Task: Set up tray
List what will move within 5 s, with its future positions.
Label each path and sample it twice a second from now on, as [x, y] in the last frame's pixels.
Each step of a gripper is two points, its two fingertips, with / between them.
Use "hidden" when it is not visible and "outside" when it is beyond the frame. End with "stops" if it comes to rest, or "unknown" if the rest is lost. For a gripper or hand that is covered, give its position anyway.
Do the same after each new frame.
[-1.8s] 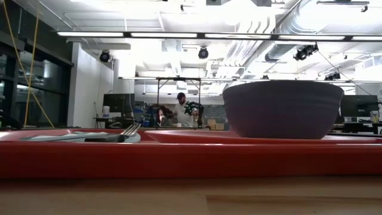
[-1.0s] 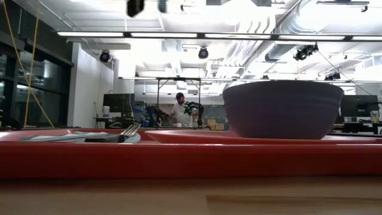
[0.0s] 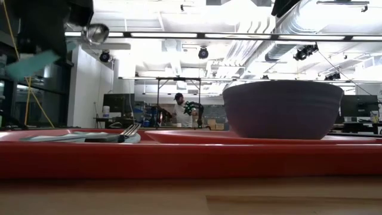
spoon with teal handle: [60, 51] [79, 87] [85, 97] [72, 98] [72, 99] [78, 96] [76, 99] [82, 95] [83, 102] [100, 100] [99, 99]
robot's left gripper: [66, 59]/[66, 56] [82, 97]/[83, 96] [90, 108]/[92, 106] [76, 105]/[77, 103] [79, 107]/[80, 105] [88, 102]/[89, 99] [84, 107]/[85, 105] [90, 102]/[91, 100] [91, 111]/[92, 108] [110, 106]/[111, 103] [107, 105]/[109, 103]
robot's right gripper: [273, 17]/[278, 17] [272, 9]/[277, 12] stops

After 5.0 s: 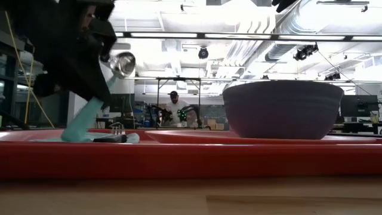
spoon with teal handle: [99, 99] [89, 95] [79, 92] [68, 96] [57, 110] [57, 132] [57, 137] stops
robot's left gripper: [107, 105]/[109, 103] [76, 63]/[78, 59] [77, 78]/[79, 74] [64, 101]/[66, 96] [68, 117]/[72, 110] [68, 126]/[79, 106] [71, 107]/[76, 99] [78, 91]/[78, 91] [76, 101]/[76, 101] [81, 115]/[81, 115] [75, 115]/[75, 115]
robot's right gripper: [273, 7]/[278, 11] [274, 7]/[278, 12] [272, 5]/[276, 11] [272, 4]/[276, 10] [271, 4]/[275, 10] [271, 4]/[275, 10] [271, 4]/[275, 10] [267, 1]/[272, 8] [266, 0]/[271, 8] [268, 13]/[272, 19] [267, 11]/[272, 18]

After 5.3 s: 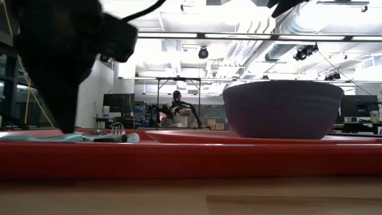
spoon with teal handle: [57, 137] [49, 137] stops
robot's left gripper: [70, 130]/[70, 130] [64, 140]/[64, 140] [84, 134]/[84, 134] [115, 129]/[115, 129] [106, 135]/[106, 135] [98, 136]/[99, 136] [107, 119]/[107, 118] [125, 106]/[125, 106] [145, 116]/[145, 116] [124, 123]/[124, 123] [132, 124]/[132, 124]

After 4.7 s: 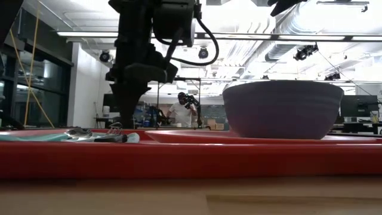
robot's left gripper: [127, 124]/[127, 124] [127, 129]/[127, 129] [127, 132]/[127, 132] [137, 118]/[137, 118] [116, 110]/[116, 110] [110, 142]/[110, 142] [84, 147]/[85, 147] [71, 79]/[71, 79] [83, 113]/[83, 113] [93, 122]/[93, 122] [94, 134]/[94, 134]
robot's right gripper: [269, 7]/[272, 15] [268, 6]/[271, 15] [268, 6]/[271, 15] [269, 6]/[272, 15] [269, 5]/[271, 15] [268, 4]/[270, 13] [268, 3]/[270, 13] [268, 3]/[270, 13] outside/[270, 11] outside/[272, 8] outside/[273, 8]

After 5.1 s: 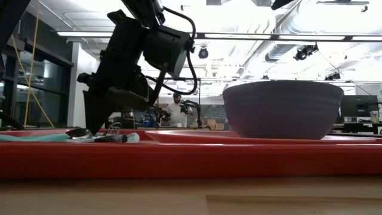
white napkin: [85, 138] [89, 138] [93, 138] [97, 139] stops
robot's left gripper: [92, 134]/[92, 134] [101, 137]/[101, 137] [112, 139]/[112, 139] [112, 131]/[112, 132] [162, 63]/[163, 63] [149, 7]/[150, 7] [114, 9]/[114, 7] [105, 21]/[105, 21] [125, 39]/[125, 38] [138, 61]/[138, 61] [133, 50]/[130, 51]
robot's right gripper: outside/[273, 8] outside/[273, 8] outside/[274, 9] outside/[274, 10] outside/[276, 6] outside outside outside outside outside outside

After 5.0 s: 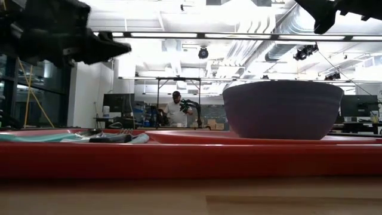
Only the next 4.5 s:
robot's left gripper: [133, 50]/[130, 51] [112, 37]/[109, 38] [93, 34]/[88, 35] [94, 32]/[90, 33] [91, 30]/[87, 31] [87, 40]/[82, 42] stops
robot's right gripper: outside outside/[294, 9] outside/[300, 16] [312, 31]/[294, 45] [317, 35]/[296, 50] [316, 38]/[296, 53] stops

